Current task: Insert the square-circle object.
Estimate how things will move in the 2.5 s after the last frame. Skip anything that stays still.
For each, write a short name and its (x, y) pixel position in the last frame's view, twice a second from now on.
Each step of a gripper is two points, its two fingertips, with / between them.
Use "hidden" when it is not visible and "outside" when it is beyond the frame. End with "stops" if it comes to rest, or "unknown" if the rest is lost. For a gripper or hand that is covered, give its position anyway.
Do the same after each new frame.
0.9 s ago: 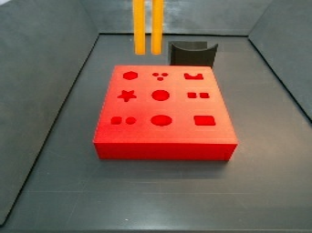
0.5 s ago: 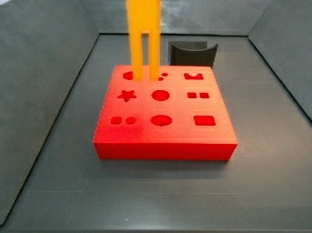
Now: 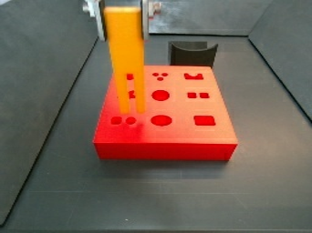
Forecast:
orange two-pronged peg: (127, 58) (117, 71) (118, 74) (119, 82) (120, 93) (121, 104)
gripper: (140, 38)/(109, 38) (129, 52)/(99, 51) (133, 57)/(104, 57) (126, 60)/(98, 60) (130, 70)/(103, 69) (133, 87)/(108, 85)

